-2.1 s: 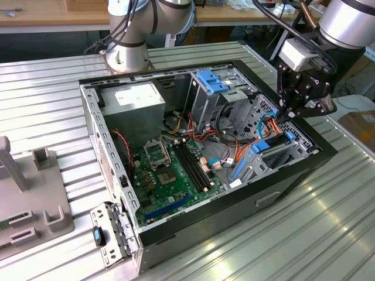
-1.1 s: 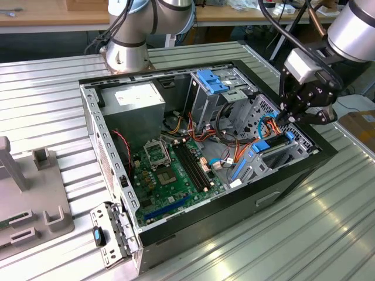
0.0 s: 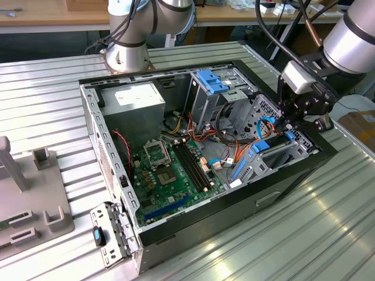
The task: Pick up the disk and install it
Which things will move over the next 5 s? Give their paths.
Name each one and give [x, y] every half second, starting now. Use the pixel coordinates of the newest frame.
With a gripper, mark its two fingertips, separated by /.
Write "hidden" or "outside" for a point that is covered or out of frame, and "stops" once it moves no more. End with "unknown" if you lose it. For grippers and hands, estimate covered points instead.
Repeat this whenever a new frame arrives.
gripper: [280, 126]/[282, 129] [280, 128]/[281, 131] [279, 129]/[281, 132] [278, 131]/[280, 133] [278, 131]/[280, 133] [278, 131]/[280, 133] [278, 132]/[280, 134] [277, 133]/[279, 136] stops

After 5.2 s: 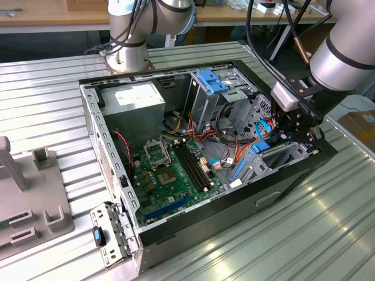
gripper: [276, 135]/[278, 138] [276, 135]/[278, 138] [276, 136]/[278, 138] [274, 134]/[279, 140] [275, 132]/[280, 140] [277, 128]/[283, 136] [281, 123]/[287, 131] [282, 122]/[287, 130] [276, 117]/[282, 125] [278, 112]/[284, 120] [278, 112]/[284, 120]

